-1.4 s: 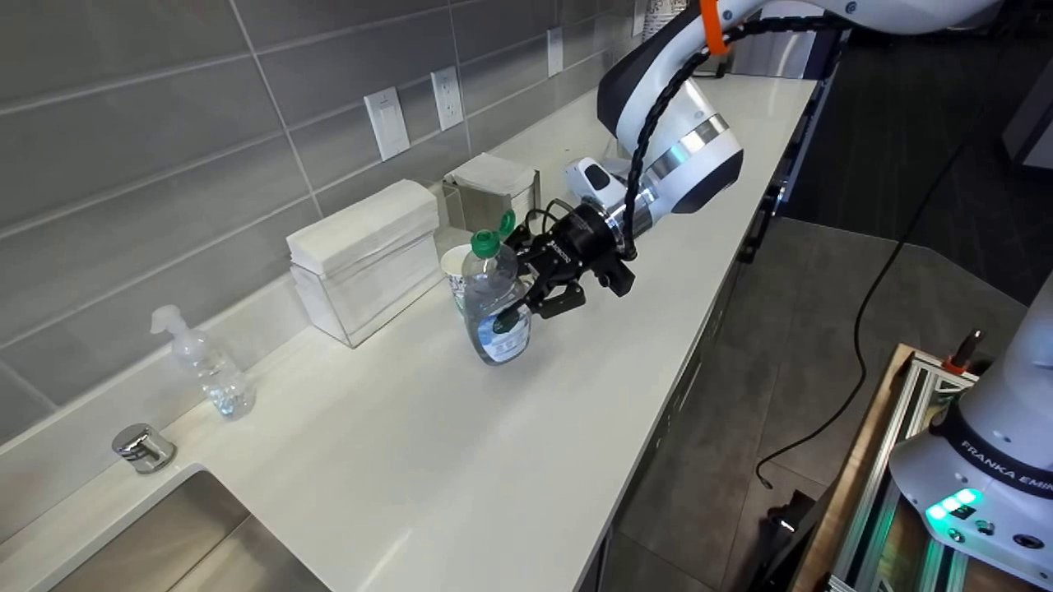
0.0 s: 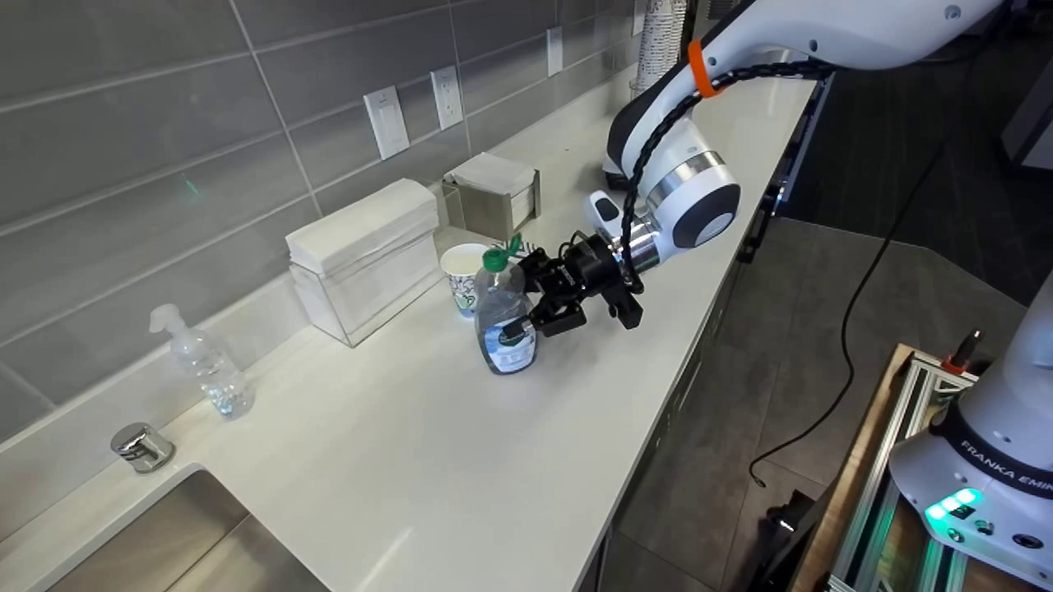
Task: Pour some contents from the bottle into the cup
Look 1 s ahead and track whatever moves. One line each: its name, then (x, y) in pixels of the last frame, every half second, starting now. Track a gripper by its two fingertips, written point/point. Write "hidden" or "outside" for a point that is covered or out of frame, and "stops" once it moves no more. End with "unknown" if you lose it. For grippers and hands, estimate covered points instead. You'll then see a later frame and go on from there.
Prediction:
gripper: (492, 308)/(505, 336) (499, 290)/(530, 335) (550, 246)/(588, 289)

